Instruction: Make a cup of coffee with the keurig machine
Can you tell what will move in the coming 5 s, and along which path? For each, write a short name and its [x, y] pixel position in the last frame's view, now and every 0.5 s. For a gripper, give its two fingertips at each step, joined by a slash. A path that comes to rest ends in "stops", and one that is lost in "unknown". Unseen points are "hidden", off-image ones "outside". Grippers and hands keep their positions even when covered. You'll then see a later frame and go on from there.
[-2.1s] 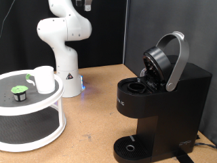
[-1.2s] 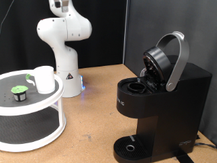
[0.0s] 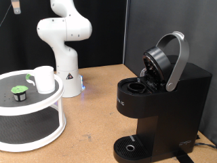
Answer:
coffee pod with green top: [20, 93] [20, 93] [20, 93] [20, 93] [20, 93] [20, 93] [20, 93] [20, 93] [19, 93] [17, 90] [15, 83]
gripper: [17, 12]/[16, 8] [21, 17]/[15, 14] [22, 32]/[14, 27] [28, 39]/[14, 38] [28, 53]/[13, 51] [28, 67]/[12, 63] [29, 86]/[12, 81] [29, 91]/[12, 86] [30, 94]/[14, 88] [27, 93]/[17, 89] [24, 87]/[15, 84]

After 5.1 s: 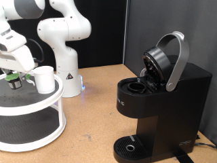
coffee pod with green top: [14, 81] [27, 70] [38, 63] [61, 57] [75, 55] [90, 54] [108, 52] [117, 53] [119, 55] [121, 60] [129, 69]
gripper: [23, 85]/[14, 82] [26, 79]/[18, 76] [37, 63]/[35, 61] [55, 57]/[52, 55] [78, 53]/[75, 52] [84, 54]/[80, 51] [107, 52]/[102, 50] [122, 48]/[116, 46] [125, 51]/[119, 48] [125, 54]/[119, 50] [132, 63]/[126, 59]

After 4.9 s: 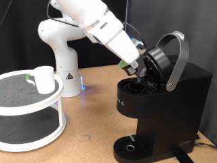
coffee pod with green top: [128, 67] [132, 75] [134, 81] [134, 83] [134, 84] [135, 84] [136, 84] [136, 84] [136, 84] [137, 85] [137, 88]
gripper: [130, 61]/[124, 57] [137, 70]/[131, 65] [139, 79]/[133, 74] [140, 82]/[134, 77] [141, 85]/[133, 78] [142, 89]/[131, 79] [146, 85]/[135, 76] [149, 81]/[137, 72] [147, 80]/[135, 70] [143, 80]/[130, 70] [140, 80]/[127, 71]

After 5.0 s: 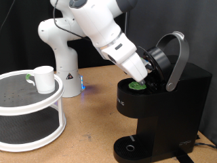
gripper: [140, 80]/[127, 71] [142, 83]/[132, 75] [138, 82]/[129, 74] [127, 66]/[120, 60] [120, 44]/[113, 40] [129, 37]/[119, 33] [156, 21]/[141, 18] [168, 16]/[151, 13] [186, 11]/[168, 9] [199, 11]/[180, 9] [202, 20]/[185, 18]

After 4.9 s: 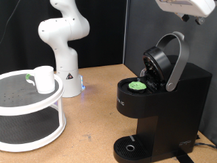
black Keurig lid with silver handle: [166, 61] [166, 61] [166, 61] [165, 61] [161, 62] [155, 65] [150, 69] [146, 75] [145, 78] [145, 80] [145, 81]
gripper: [202, 18]/[183, 16] [195, 25]/[189, 24] [189, 30]/[189, 30] [184, 35]/[184, 35] [173, 30]/[173, 30] [157, 32]/[157, 32] [143, 39]/[143, 39] [132, 48]/[132, 48] [120, 62]/[120, 62] [117, 71]/[117, 71] [117, 76]/[117, 76]

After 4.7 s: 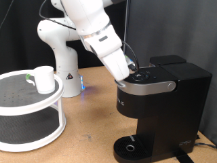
gripper: [117, 73]/[117, 73] [116, 78]/[116, 78] [116, 80]/[116, 80] [119, 73]/[119, 73] [117, 60]/[117, 60] [113, 57]/[113, 57] [95, 47]/[95, 47] [89, 46]/[89, 46] [66, 40]/[66, 40] [58, 38]/[58, 38] [31, 39]/[31, 39]

